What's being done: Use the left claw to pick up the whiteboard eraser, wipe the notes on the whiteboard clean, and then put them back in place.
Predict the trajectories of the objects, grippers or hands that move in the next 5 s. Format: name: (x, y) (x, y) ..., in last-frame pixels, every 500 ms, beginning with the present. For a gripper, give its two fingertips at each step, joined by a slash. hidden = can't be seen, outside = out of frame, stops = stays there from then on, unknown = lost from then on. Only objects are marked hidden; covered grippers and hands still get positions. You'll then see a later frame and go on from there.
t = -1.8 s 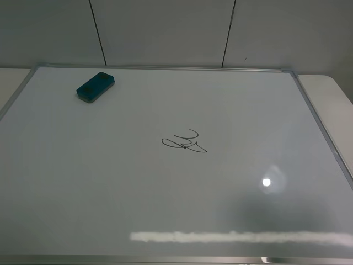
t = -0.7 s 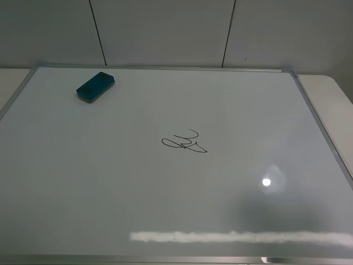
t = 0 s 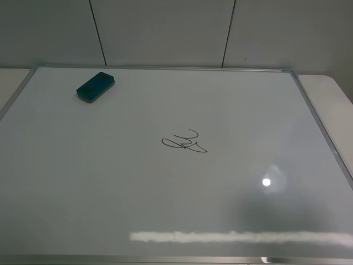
black robot gripper: outside outside outside outside outside (9, 66)/(56, 82) (43, 61)/(80, 76) (62, 64)/(94, 76) (75, 70)/(102, 82) (78, 77)/(104, 87) (82, 83)/(106, 93)

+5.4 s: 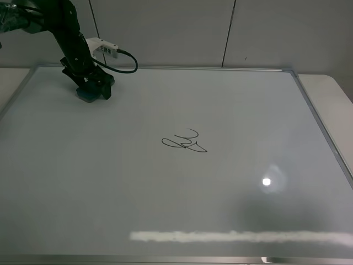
teal whiteboard eraser: (95, 87) (95, 87) (95, 87) (96, 87) (99, 84) (116, 63) (121, 90) (130, 114) (143, 125) (154, 131) (171, 144)
black robot gripper: (85, 88)/(108, 98) (83, 80)/(108, 92) (86, 83)/(107, 92) (90, 86)/(107, 93) (92, 82)/(108, 88) (108, 61)/(127, 68) (112, 87)/(133, 94) (122, 110)/(142, 117) (135, 121)/(155, 128) (146, 128)/(165, 135) (163, 141)/(182, 148)

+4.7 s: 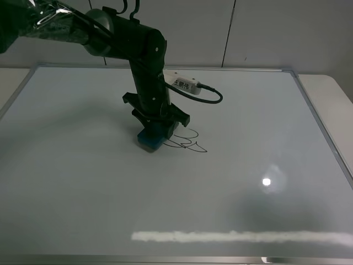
teal whiteboard eraser: (158, 134) (178, 150) (196, 170) (189, 164) (157, 132) (165, 135) (196, 150) (186, 141) (172, 129) (156, 110) (147, 82)
black robot gripper: (150, 130)/(169, 137) (170, 147)/(190, 155) (188, 166)/(209, 176) (181, 161)/(201, 170) (150, 129)/(168, 136) (158, 132)/(176, 139) (189, 147)/(207, 156) (179, 138)/(197, 146) (164, 126)/(182, 134) (149, 107)/(167, 114) (138, 79)/(159, 87)

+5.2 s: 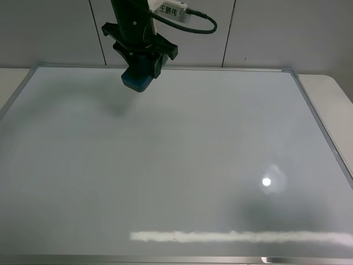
teal whiteboard eraser: (145, 72) (77, 101) (37, 120) (31, 130) (35, 137) (40, 140) (44, 146) stops
black robot gripper: (135, 68)/(156, 76) (68, 100)/(92, 104) (26, 120)/(53, 122) (20, 130)/(46, 132) (24, 138)/(49, 140) (25, 138)/(55, 139) (12, 128)/(56, 130) (0, 99)/(42, 100) outside outside outside

